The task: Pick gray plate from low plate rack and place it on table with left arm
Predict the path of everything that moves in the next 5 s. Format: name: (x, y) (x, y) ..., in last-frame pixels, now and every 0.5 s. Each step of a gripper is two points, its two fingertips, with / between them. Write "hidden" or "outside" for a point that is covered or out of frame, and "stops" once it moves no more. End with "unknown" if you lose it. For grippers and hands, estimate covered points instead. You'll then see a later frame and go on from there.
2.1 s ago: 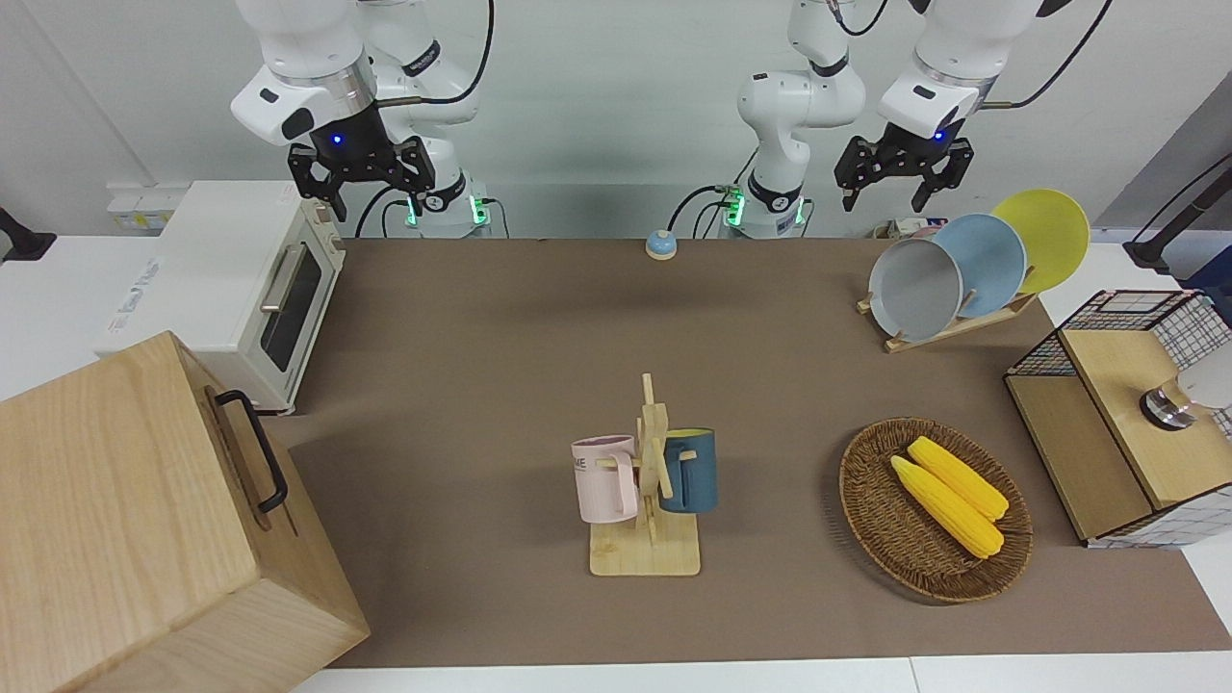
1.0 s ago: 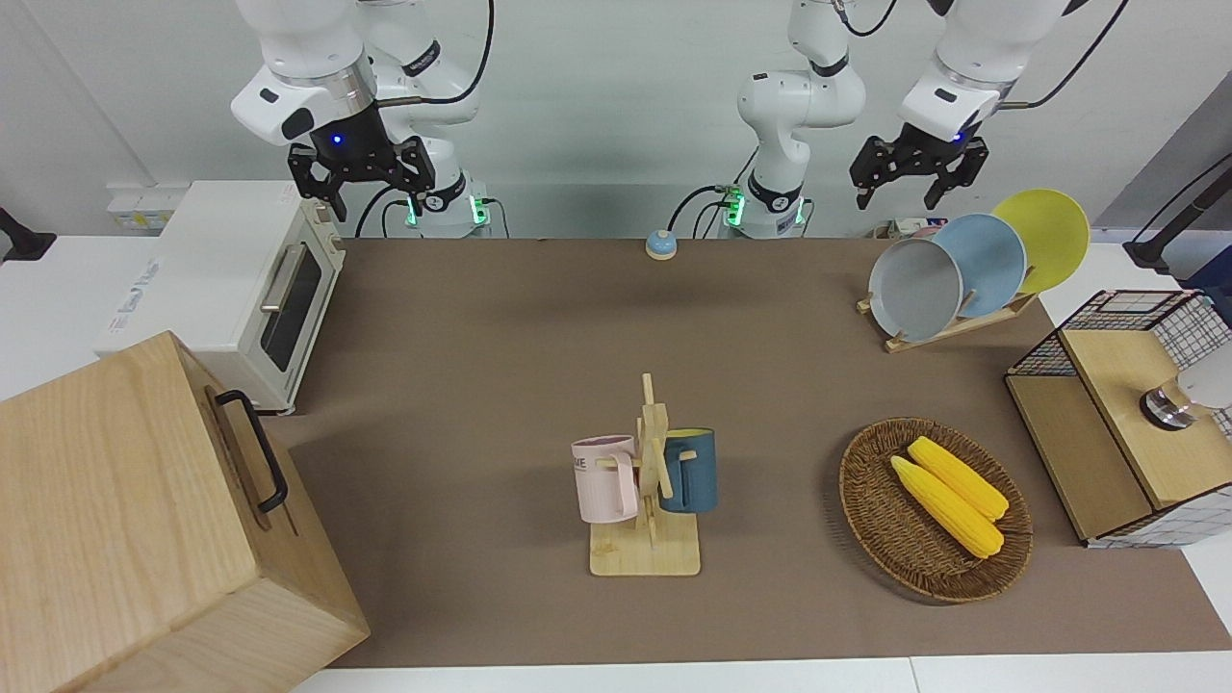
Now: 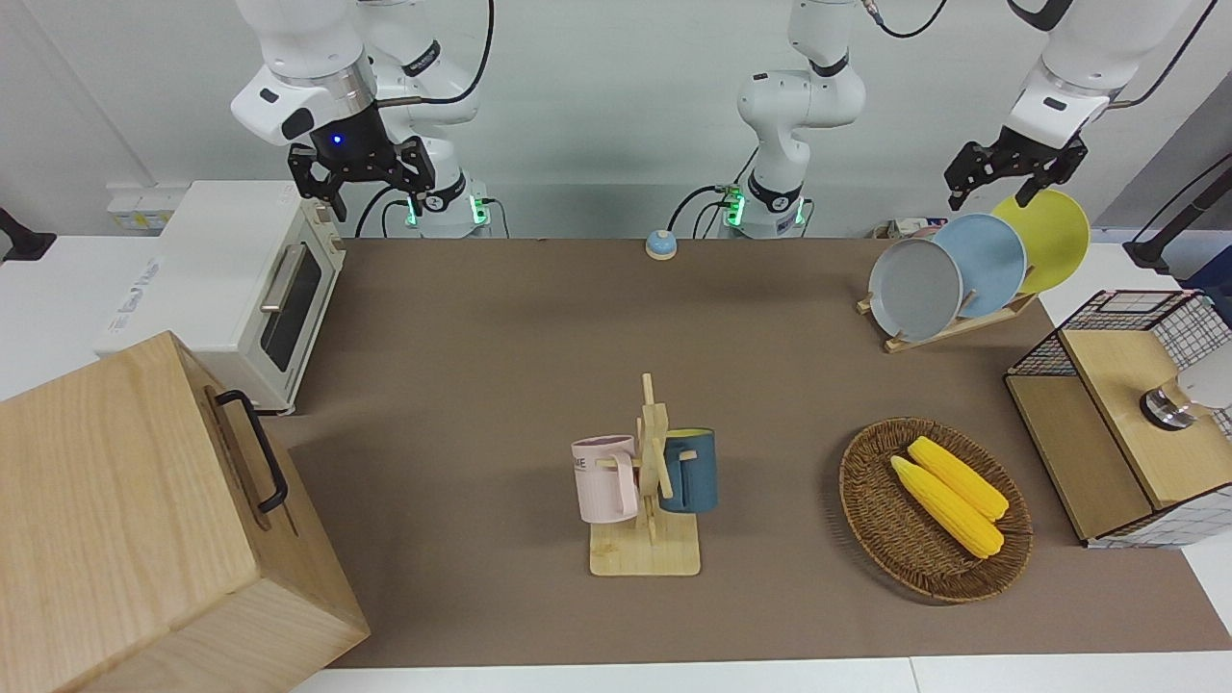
gray plate: (914, 289) (914, 289) (914, 289) (914, 289) (914, 289) (914, 289) (914, 289) (914, 289) (917, 285) (925, 276) (934, 264)
robot's left gripper: (956, 206)/(1018, 202) (957, 233)/(1015, 227) (945, 256)/(999, 251) (941, 265)/(994, 260) (928, 276)/(979, 272) (922, 281)/(970, 277) (931, 284)/(953, 282) (939, 283)/(947, 283) (940, 281)/(948, 280) (948, 271)/(956, 270) (959, 257)/(966, 256)

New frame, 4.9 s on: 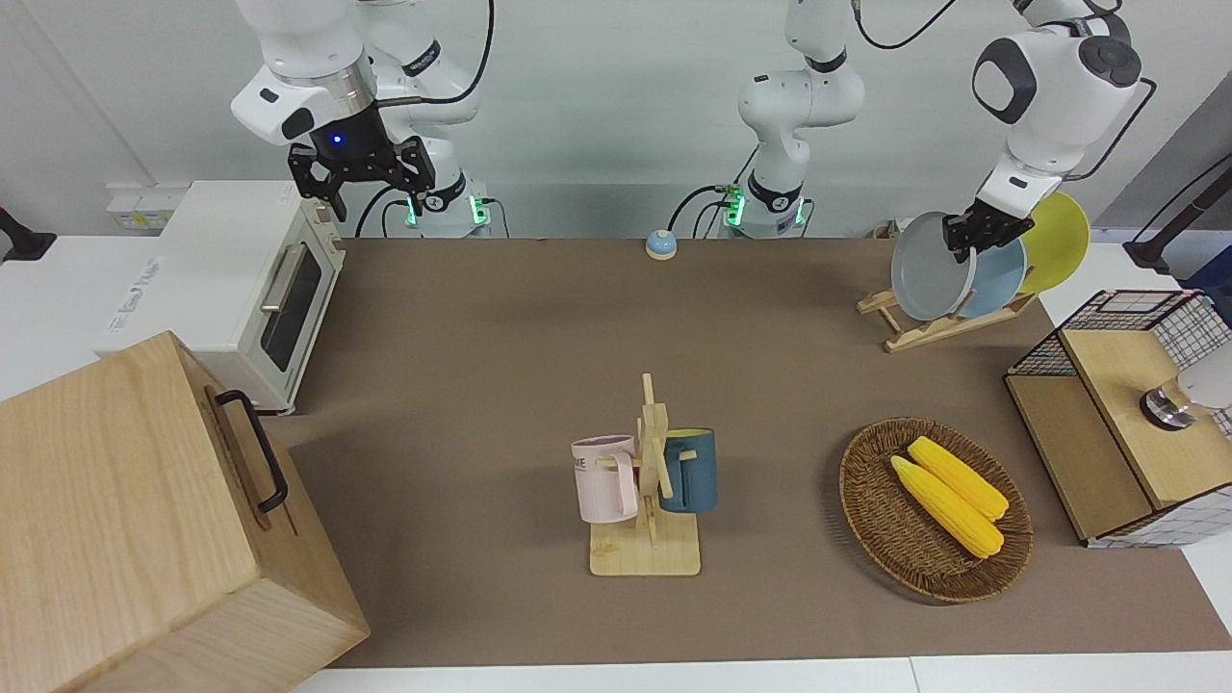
gray plate: (934, 266) (937, 253) (899, 250) (864, 250) (842, 257) (823, 266) (819, 283) (808, 293) (793, 303) (788, 309) (783, 314)
robot's left gripper: (957, 259)/(965, 258) (961, 245)/(968, 244) (928, 242)/(935, 241) (884, 244)/(890, 244) (853, 253)/(858, 254) (856, 270)/(860, 272) (847, 287)/(851, 290) (835, 298)/(839, 300) (817, 308)/(821, 310) (817, 309)/(821, 312) (812, 305)/(833, 317)

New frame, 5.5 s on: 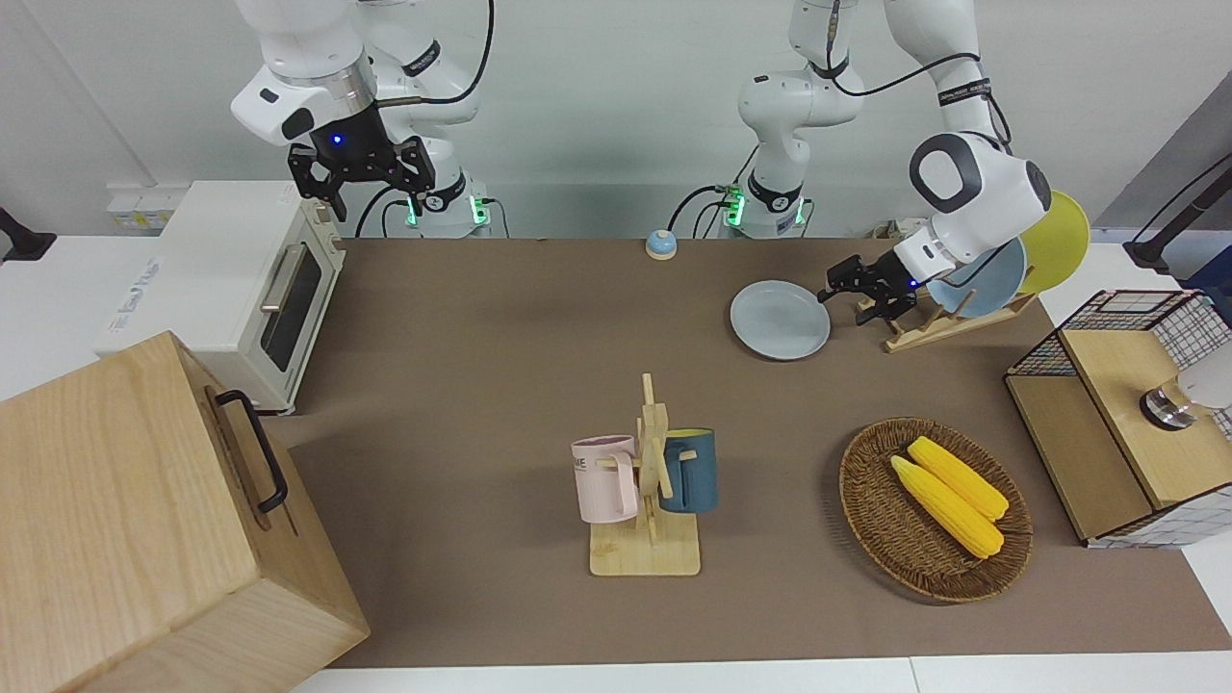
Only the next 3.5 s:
robot's left gripper: (821, 300)/(857, 320) (847, 289)/(887, 307) (889, 259)/(933, 272) (913, 224)/(963, 234) (930, 197)/(984, 207) (917, 203)/(983, 205) (915, 208)/(981, 215) (917, 216)/(983, 223)

